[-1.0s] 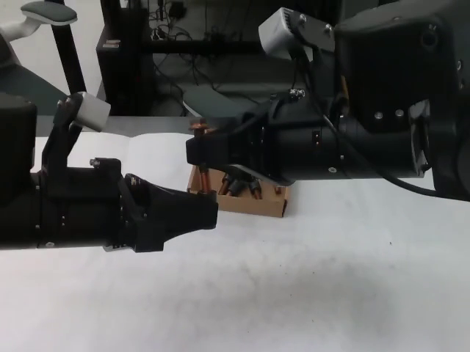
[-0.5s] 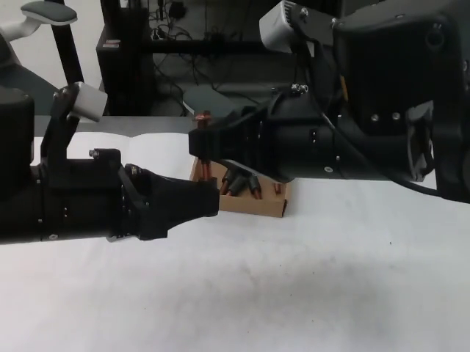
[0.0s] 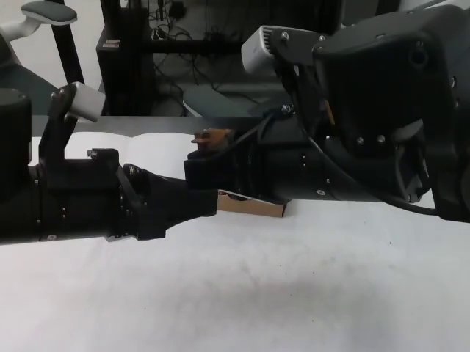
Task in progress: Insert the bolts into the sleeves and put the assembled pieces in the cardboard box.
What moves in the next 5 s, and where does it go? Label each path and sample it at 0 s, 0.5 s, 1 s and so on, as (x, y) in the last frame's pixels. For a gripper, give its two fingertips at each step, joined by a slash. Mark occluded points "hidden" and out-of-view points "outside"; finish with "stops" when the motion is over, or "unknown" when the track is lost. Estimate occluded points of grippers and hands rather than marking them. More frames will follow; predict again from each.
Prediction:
copper-colored bolt: (204, 169) (206, 189) (219, 176) (235, 155) (240, 146) (230, 158) (219, 170) (216, 175) stops
black sleeve: (206, 195) (206, 194) (220, 175) (236, 151) (242, 141) (232, 153) (222, 165) (219, 171) stops
robot's left gripper: (201, 193)/(211, 198) (201, 193)/(211, 198) (201, 190)/(211, 195) (210, 176)/(221, 180) (248, 135)/(259, 134) (237, 154)/(249, 153) (221, 165)/(238, 166) (208, 155)/(238, 158) (179, 139)/(208, 146) (132, 252)/(162, 272) outside
robot's right gripper: (190, 170)/(200, 168) (174, 175)/(206, 169) (162, 165)/(219, 159) (255, 219)/(308, 202) (338, 257)/(361, 241) (353, 232)/(370, 223) (351, 231)/(368, 222) (354, 238)/(371, 228) (393, 222)/(412, 213) outside outside

